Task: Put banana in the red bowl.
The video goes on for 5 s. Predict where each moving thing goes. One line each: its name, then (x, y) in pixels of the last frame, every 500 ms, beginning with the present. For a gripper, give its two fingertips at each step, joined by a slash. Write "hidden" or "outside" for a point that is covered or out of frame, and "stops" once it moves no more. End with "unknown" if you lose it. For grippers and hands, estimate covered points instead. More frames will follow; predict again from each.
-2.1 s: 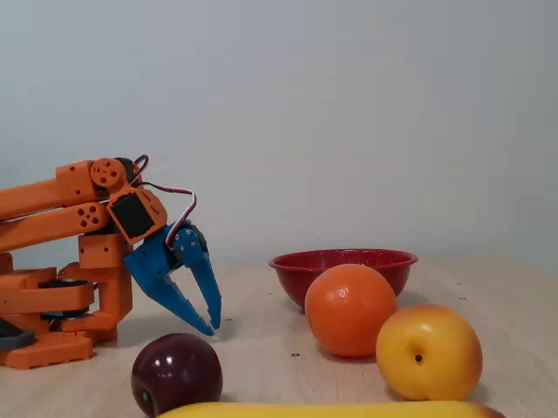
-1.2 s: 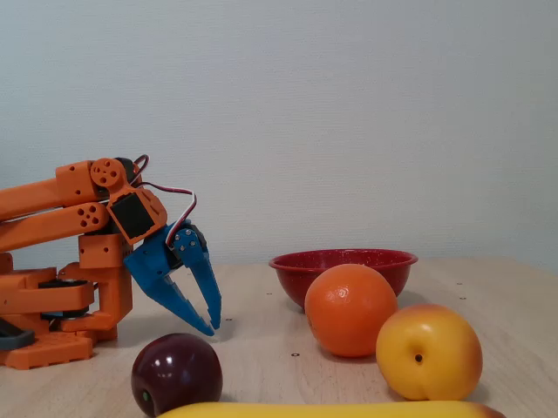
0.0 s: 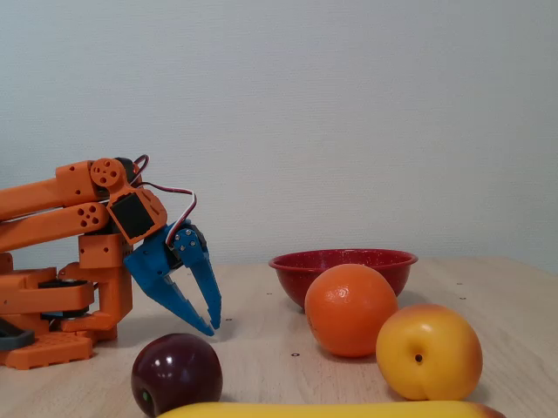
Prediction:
gripper: (205, 341)/(205, 341) (200, 334)/(200, 334) (194, 316)/(194, 316) (212, 291)/(212, 291) (245, 281)/(245, 281) (270, 278)/(277, 276) (262, 295)/(285, 292) (250, 303)/(261, 306) (272, 360)/(273, 384) (293, 408)/outside outside

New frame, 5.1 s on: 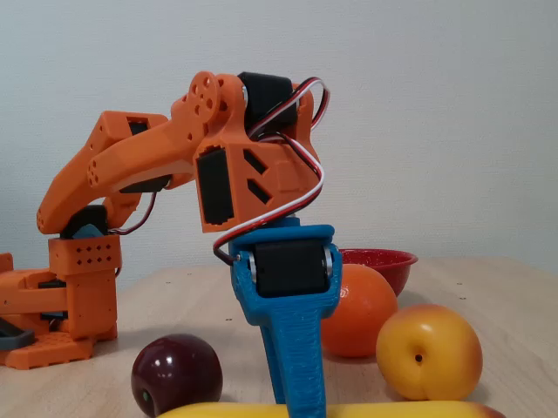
yellow banana: (330, 415) (330, 415) (330, 415) (329, 413) (319, 410) (306, 407) (296, 401) (267, 377) (238, 347) (211, 292) (195, 243)
gripper: outside outside outside outside outside outside outside (296, 392)/(312, 406) (280, 379)/(298, 386) (240, 327)/(256, 319) (239, 263)/(260, 238)

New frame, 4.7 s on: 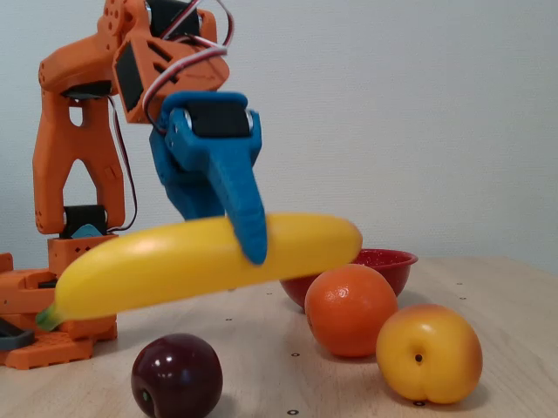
yellow banana: (204, 263) (189, 230) (189, 201) (201, 185) (229, 186) (249, 199) (287, 203) (320, 218) (329, 233) (339, 249) (341, 257)
gripper: (247, 286)/(265, 265) (238, 249)/(261, 221) (225, 224)/(250, 192) (242, 214)/(273, 187) (249, 207)/(275, 185) (255, 218)/(279, 199) (291, 221)/(314, 206) (322, 234)/(344, 222) (307, 253)/(329, 246) (313, 265)/(336, 257) (319, 267)/(352, 254)

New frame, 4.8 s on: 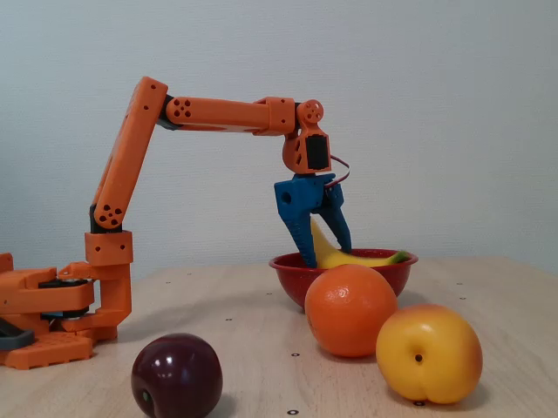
yellow banana: (344, 258) (337, 257) (332, 256) stops
gripper: (313, 269)/(346, 258) (336, 250)/(363, 235) (347, 242)/(347, 242) (350, 196)/(350, 196) (313, 200)/(313, 200) (264, 254)/(264, 254) (243, 293)/(243, 293) (228, 330)/(228, 330) (201, 347)/(201, 347) stops

